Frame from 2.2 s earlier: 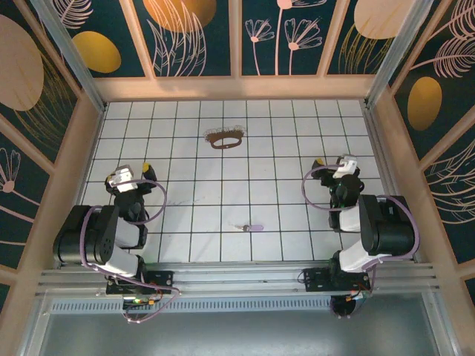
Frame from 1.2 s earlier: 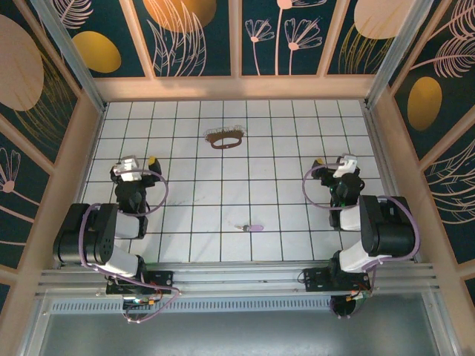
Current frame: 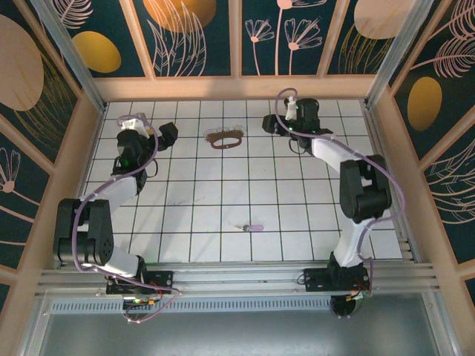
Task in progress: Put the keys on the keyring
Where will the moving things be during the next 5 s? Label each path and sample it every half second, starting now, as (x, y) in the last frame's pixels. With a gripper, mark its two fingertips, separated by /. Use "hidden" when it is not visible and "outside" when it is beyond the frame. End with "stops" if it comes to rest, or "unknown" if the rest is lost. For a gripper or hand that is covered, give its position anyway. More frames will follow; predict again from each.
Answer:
metal keyring plate: (225, 138) (225, 138) (225, 138) (225, 138) (225, 139) (228, 147) (232, 159) (233, 172) (232, 175) stops
robot's left gripper: (152, 131)/(172, 124) (160, 125)/(176, 118) (150, 125)/(165, 115) (150, 127)/(164, 116) (158, 131)/(169, 119) (162, 134)/(173, 123) (171, 142)/(182, 131) (184, 147)/(194, 136) (187, 152)/(195, 138) (197, 159)/(205, 143) (194, 156)/(200, 140)
robot's right gripper: (266, 121)/(280, 123) (250, 128)/(261, 130) (230, 133)/(240, 134) (222, 136)/(233, 136) (221, 140)/(232, 139) (223, 149)/(232, 146) (228, 166)/(237, 164) (227, 184)/(237, 181) (228, 184)/(239, 180) (224, 186)/(234, 183) (222, 188)/(232, 185)

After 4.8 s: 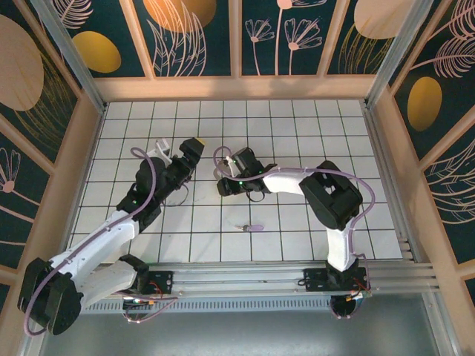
robot's left gripper: (196, 158)/(203, 142) (192, 156)/(199, 139) (197, 159)/(208, 144) (200, 163)/(215, 151) (202, 167)/(219, 155) (204, 169)/(221, 158) stops
robot's right gripper: (221, 189)/(231, 186) (228, 171)/(239, 169) (249, 190)/(261, 189) (244, 188)/(255, 188) (238, 178)/(249, 178) (245, 188)/(255, 188) (238, 182)/(248, 182) (240, 183)/(251, 183) (242, 189)/(252, 189) (235, 187)/(244, 187) (228, 177)/(237, 177)

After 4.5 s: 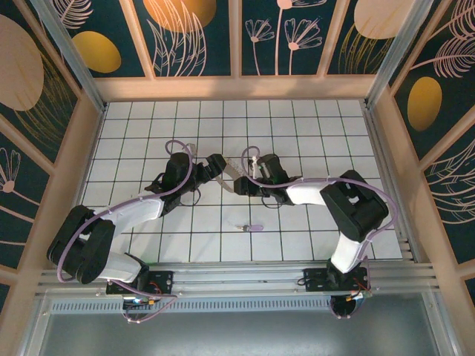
robot's right gripper: (235, 187)/(244, 187) (228, 178)/(237, 177) (243, 190)/(252, 190) (239, 179)/(248, 180) (238, 184)/(246, 184) (241, 184)/(249, 184) (239, 184)/(247, 183) (242, 184)/(247, 182) stops

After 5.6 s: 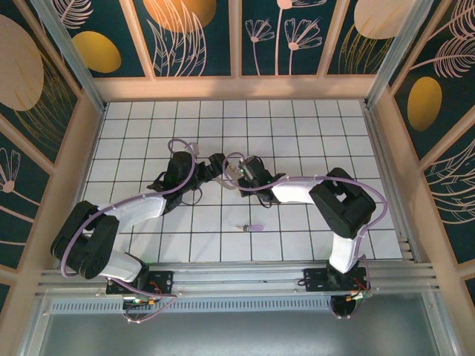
metal keyring plate: (230, 174) (235, 171) (240, 168) (251, 167) (264, 173) (266, 174) (260, 170) (262, 173) (252, 170) stops
robot's left gripper: (209, 170)/(226, 160) (209, 167)/(225, 157) (209, 149)/(226, 143) (223, 144)/(234, 144) (234, 140)/(240, 141) (246, 147)/(249, 148) (248, 145)/(251, 146) (251, 147)/(254, 148) (251, 147)/(254, 149) (252, 149)/(255, 151) (254, 151)/(256, 152)
robot's right gripper: (245, 182)/(247, 182) (246, 169)/(246, 169) (256, 147)/(256, 147) (257, 151)/(257, 151) (258, 151)/(258, 151) (259, 148)/(259, 148) stops

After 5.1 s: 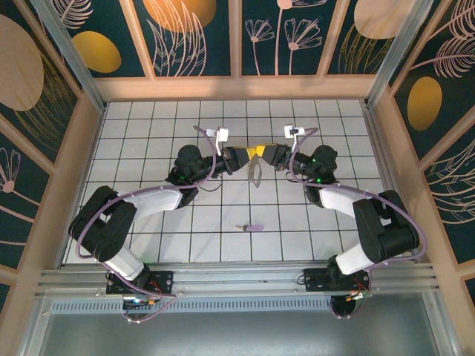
metal keyring plate: (255, 171) (257, 169) (260, 170) (261, 171) (260, 173) (261, 171) (262, 167) (263, 164) (264, 161) (261, 160) (258, 159)
robot's left gripper: (255, 151)/(255, 151) (255, 150)/(255, 150) (257, 151)/(257, 151) (259, 155)/(259, 155) (259, 155)/(259, 155) (260, 155)/(260, 155) (253, 149)/(258, 150) (245, 139)/(251, 139) (252, 137)/(256, 136) (255, 136)/(257, 136) (258, 140)/(260, 139)
robot's right gripper: (256, 147)/(256, 147) (258, 146)/(258, 145) (259, 145)/(260, 144) (261, 145)/(262, 144) (264, 149)/(265, 148) (265, 149)/(265, 149) (269, 148)/(269, 148) (276, 140)/(276, 140) (271, 140)/(271, 140) (268, 139)/(268, 139) (266, 139)/(266, 139)

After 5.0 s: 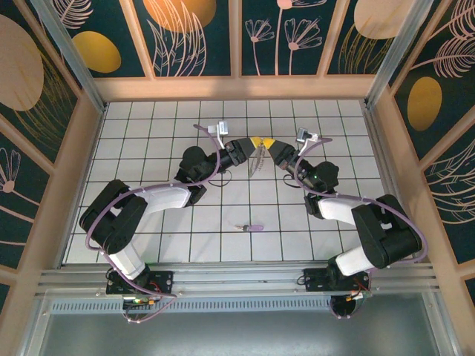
metal keyring plate: (258, 159) (259, 162) (260, 162) (267, 164) (273, 165) (274, 165) (275, 165) (276, 165) (275, 165) (275, 163) (275, 160)
robot's left gripper: (258, 140)/(260, 139) (259, 140)/(260, 140) (260, 141)/(260, 141) (267, 140)/(267, 140) (273, 145)/(273, 145) (274, 147)/(274, 147) (275, 145)/(275, 145) (275, 144)/(275, 145) (275, 144)/(275, 144) (266, 145)/(271, 146) (257, 138)/(260, 137)
robot's right gripper: (266, 139)/(266, 139) (266, 138)/(266, 138) (268, 136)/(268, 138) (283, 137)/(285, 138) (280, 142)/(281, 142) (280, 143)/(281, 143) (279, 145)/(280, 145) (278, 145)/(278, 145) (278, 144)/(278, 144) stops

